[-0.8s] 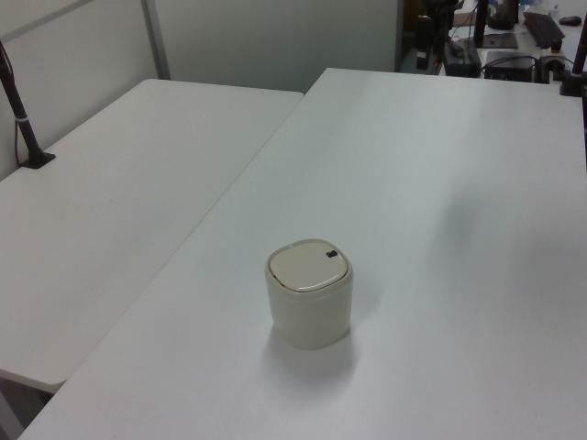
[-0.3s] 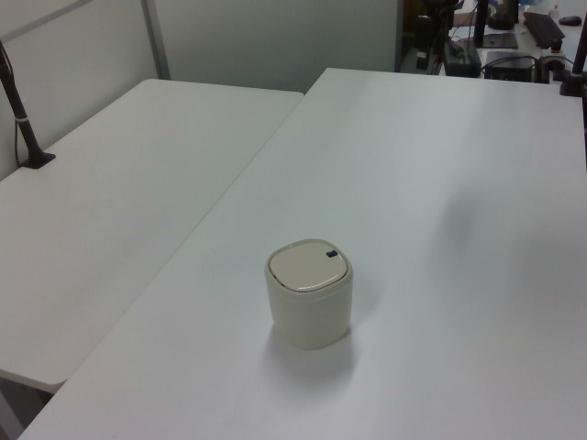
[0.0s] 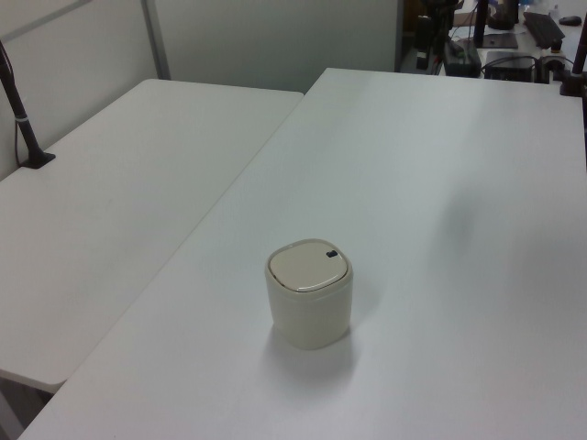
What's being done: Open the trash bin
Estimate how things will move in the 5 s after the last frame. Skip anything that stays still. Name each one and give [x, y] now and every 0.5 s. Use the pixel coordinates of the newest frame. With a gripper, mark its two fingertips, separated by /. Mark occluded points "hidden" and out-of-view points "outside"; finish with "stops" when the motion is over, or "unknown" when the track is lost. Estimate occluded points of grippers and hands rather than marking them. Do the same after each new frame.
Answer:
gripper: [438, 56]/[423, 69] [438, 56]/[423, 70] [438, 56]/[423, 70] [438, 56]/[423, 70] [438, 56]/[423, 70] [432, 67]/[418, 81] [406, 98]/[399, 116] [373, 138]/[373, 160] [344, 168]/[351, 191] [326, 212]/[327, 216] [324, 246]/[326, 249]

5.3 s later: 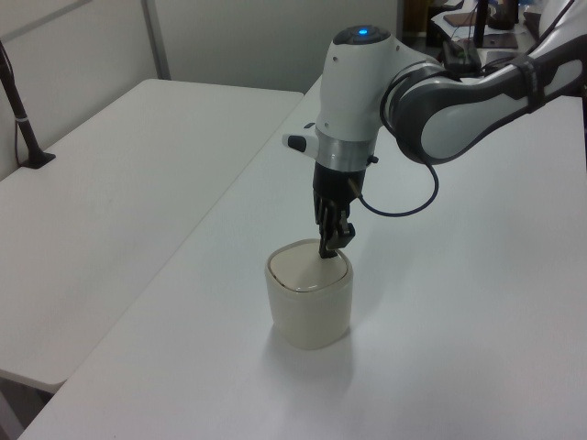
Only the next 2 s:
cream trash bin lid: [308, 267] [307, 263] [283, 251] stops
gripper: [326, 254]/[327, 257] [324, 250]/[326, 253] [365, 149]/[370, 162] [423, 74]/[417, 92] [441, 56]/[430, 72]

